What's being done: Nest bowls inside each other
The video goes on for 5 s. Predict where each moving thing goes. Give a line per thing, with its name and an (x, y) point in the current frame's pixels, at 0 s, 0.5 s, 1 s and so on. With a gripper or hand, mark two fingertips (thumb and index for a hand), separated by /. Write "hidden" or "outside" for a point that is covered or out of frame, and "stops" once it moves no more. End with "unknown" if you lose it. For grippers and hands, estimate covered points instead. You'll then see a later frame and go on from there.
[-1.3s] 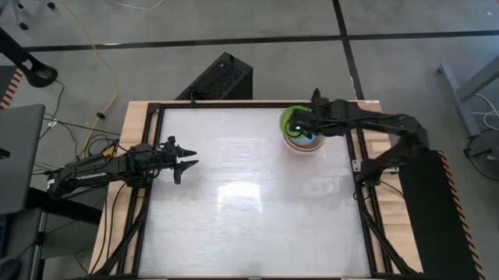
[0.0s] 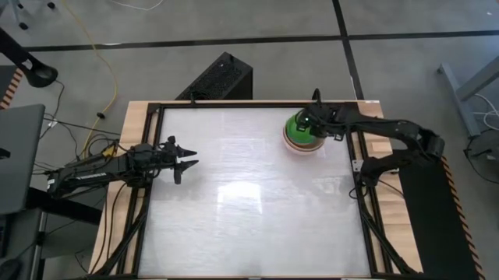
right gripper: (306, 121)/(305, 124) (308, 121)/(304, 125) (308, 119)/(304, 124) (307, 118)/(303, 122) (291, 124)/(289, 130) (268, 147)/(266, 151) (280, 152)/(278, 157) (297, 146)/(296, 151) (306, 144)/(305, 149) (310, 148)/(310, 153) (308, 156)/(307, 161)

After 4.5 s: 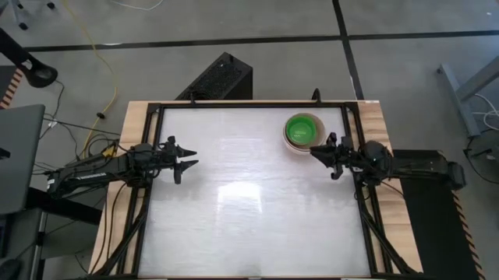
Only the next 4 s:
right gripper: (310, 148)/(310, 153) (308, 156)/(307, 161) (306, 160)/(306, 166) stops
human hand: outside outside outside outside outside outside (2, 278)/(13, 276) (3, 267)/(16, 269) (1, 268)/(16, 270)

